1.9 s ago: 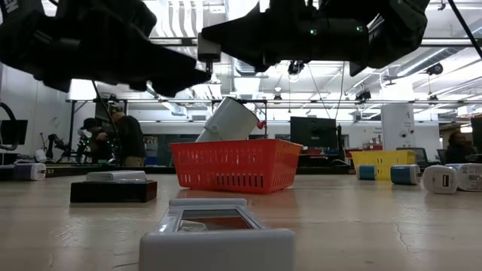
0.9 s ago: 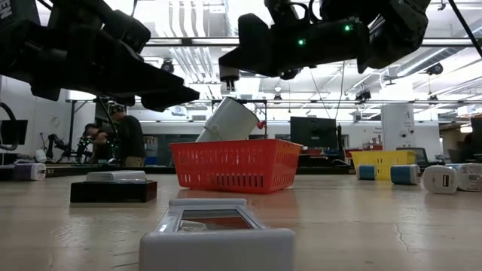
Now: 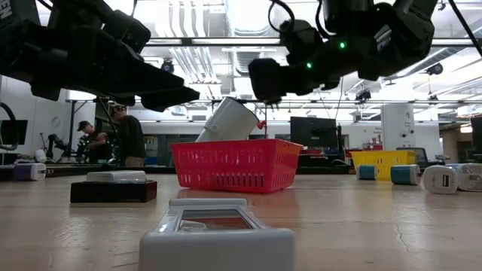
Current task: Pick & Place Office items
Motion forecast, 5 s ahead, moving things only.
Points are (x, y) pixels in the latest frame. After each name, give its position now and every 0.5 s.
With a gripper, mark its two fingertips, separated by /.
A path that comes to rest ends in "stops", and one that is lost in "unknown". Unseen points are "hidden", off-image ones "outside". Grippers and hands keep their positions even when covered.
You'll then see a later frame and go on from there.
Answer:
white USB wall charger: (272, 94) (300, 109) (333, 115) (365, 111) (370, 112) (371, 124) (372, 137) (376, 143) (381, 150) hidden hidden
robot's right gripper: (265, 91)/(274, 90) (291, 110)/(300, 108) (326, 112)/(335, 109) (359, 108)/(368, 106) (358, 110)/(367, 108) (355, 116)/(364, 115) (362, 136)/(370, 136) (369, 150)/(377, 149) (375, 154)/(382, 153) (382, 164)/(388, 164) (375, 165)/(380, 165)

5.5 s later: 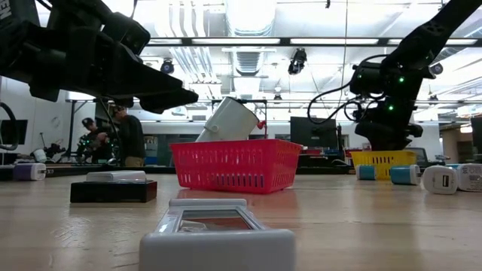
robot's right gripper: (375, 167)/(383, 165) (369, 158)/(377, 157) (363, 141)/(370, 143) (370, 129)/(375, 134) (389, 126)/(392, 131) (406, 135)/(408, 141) (407, 151)/(409, 154) (402, 162)/(405, 163) (405, 172)/(408, 173) (407, 171)/(408, 171) (408, 169)/(408, 169)

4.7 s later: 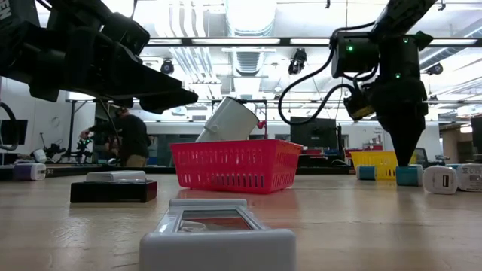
robot's right gripper: (408, 171)/(409, 171) (401, 163)/(401, 163) (395, 154)/(395, 156) (407, 142)/(407, 143) (411, 135)/(419, 144) (395, 150)/(414, 158) (401, 162)/(423, 167) (404, 188)/(422, 187) (404, 187)/(418, 187) (408, 187)/(415, 187) (407, 187)/(411, 186)

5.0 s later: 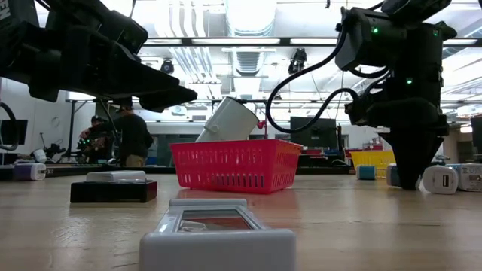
teal and white USB charger: (404, 175) (361, 163) (326, 143) (307, 126) (314, 123) (319, 126) hidden hidden hidden hidden hidden
robot's right gripper: (407, 187)/(411, 186) (357, 174)/(362, 173) (303, 146)/(309, 146) (299, 132)/(302, 132) (305, 132)/(309, 133) (313, 134)/(319, 133) (329, 133)/(337, 132) (349, 144)/(358, 142) (349, 144)/(359, 143) (359, 149)/(369, 149) (360, 140)/(369, 139)

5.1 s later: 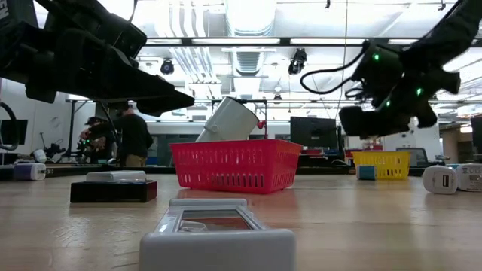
teal and white USB charger: hidden (377, 137) (382, 139) (385, 135) (389, 137) (393, 147) hidden hidden hidden hidden hidden
robot's right gripper: (363, 137)/(372, 136) (370, 144)/(379, 142) (376, 146)/(384, 144) (380, 142)/(387, 141) (384, 144)/(389, 144) (385, 162)/(390, 161) (374, 164)/(379, 163) (376, 164)/(384, 163) (371, 150)/(378, 149) (334, 99)/(340, 102) (309, 69)/(313, 73)

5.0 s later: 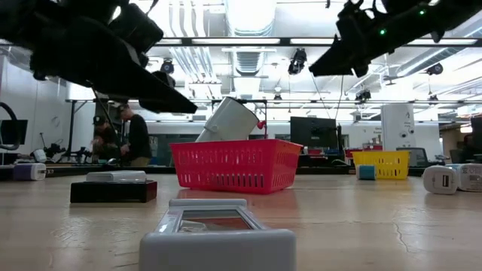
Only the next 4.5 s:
purple rectangular device: hidden hidden hidden hidden hidden hidden hidden (1, 193) (5, 192) (51, 155)
robot's left gripper: (196, 110)/(176, 100) (142, 110)/(109, 100) (71, 136)/(20, 125) (14, 141)/outside outside outside outside outside outside (74, 154)/(50, 161)
robot's right gripper: (309, 69)/(313, 73) (319, 24)/(319, 29) (335, 11)/(332, 16) (335, 11)/(332, 16) (335, 12)/(333, 16) (334, 13)/(333, 16) (334, 13)/(333, 16) (334, 13)/(333, 16) (334, 14)/(333, 16) (335, 18)/(334, 20)

